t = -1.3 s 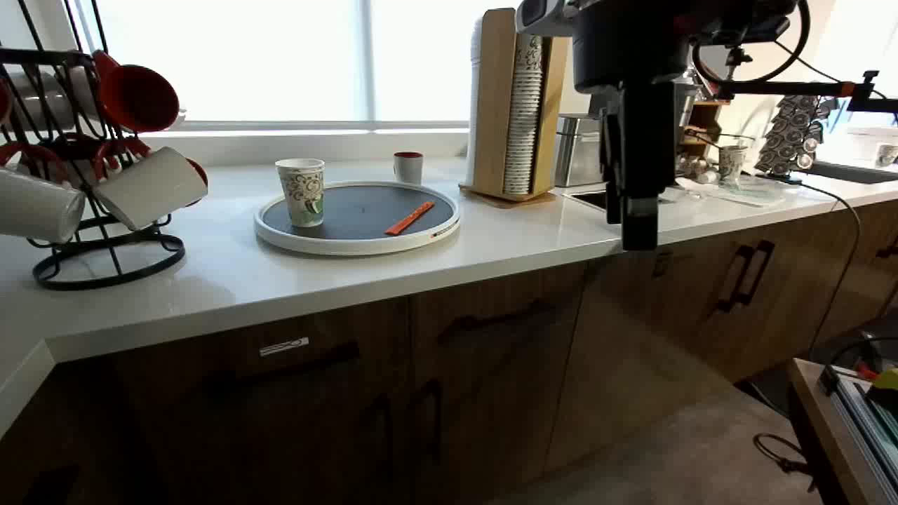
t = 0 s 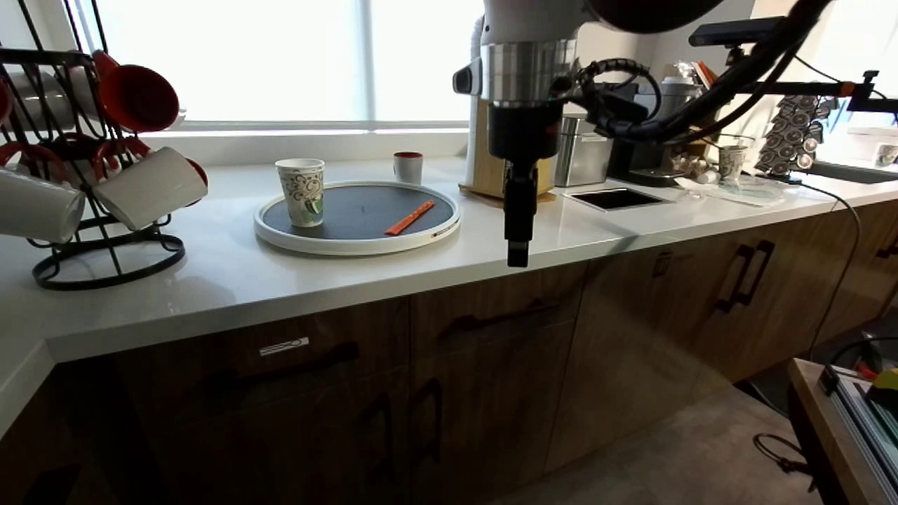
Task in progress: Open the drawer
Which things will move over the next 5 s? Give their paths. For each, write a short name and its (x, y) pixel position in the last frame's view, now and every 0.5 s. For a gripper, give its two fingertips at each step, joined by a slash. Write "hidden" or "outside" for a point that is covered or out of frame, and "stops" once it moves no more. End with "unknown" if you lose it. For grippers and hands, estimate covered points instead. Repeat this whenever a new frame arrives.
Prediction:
gripper: (520, 230)/(519, 264) (517, 266)/(519, 294) (517, 273)/(525, 307) (540, 301)/(559, 341) (538, 290)/(556, 328) (539, 277)/(554, 315) (524, 288)/(533, 326) (518, 289)/(526, 328) (519, 297)/(529, 335) (518, 306)/(529, 345) (516, 316)/(529, 354)

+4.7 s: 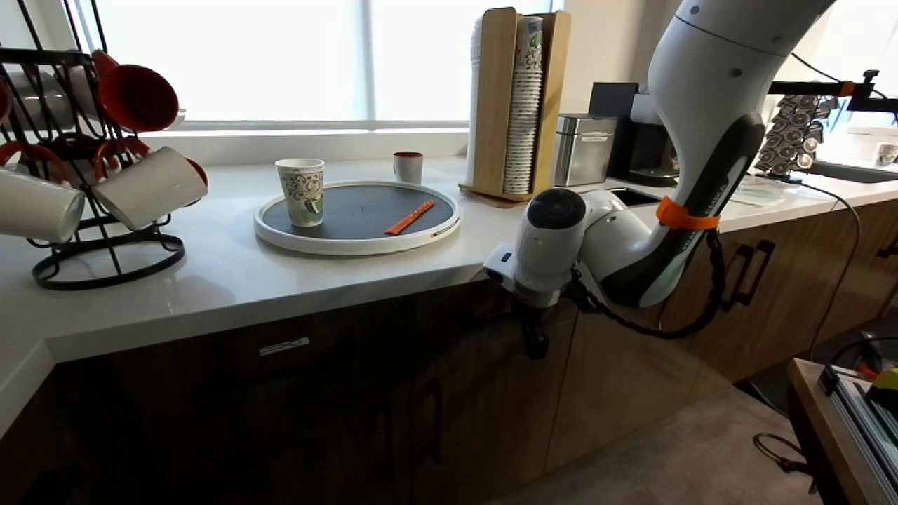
dark wooden drawer: (497, 311) (498, 313) (505, 320) (513, 329) (521, 338) (527, 346) (532, 353) stops
gripper: (516, 314)/(529, 352) (514, 320)/(530, 359) (527, 338)/(551, 378) (538, 349)/(565, 391) (528, 379)/(561, 430) (544, 397)/(574, 456) (540, 370)/(563, 440) (591, 348)/(610, 427) (583, 276)/(584, 342) (611, 210)/(614, 226) (691, 160)/(703, 145)

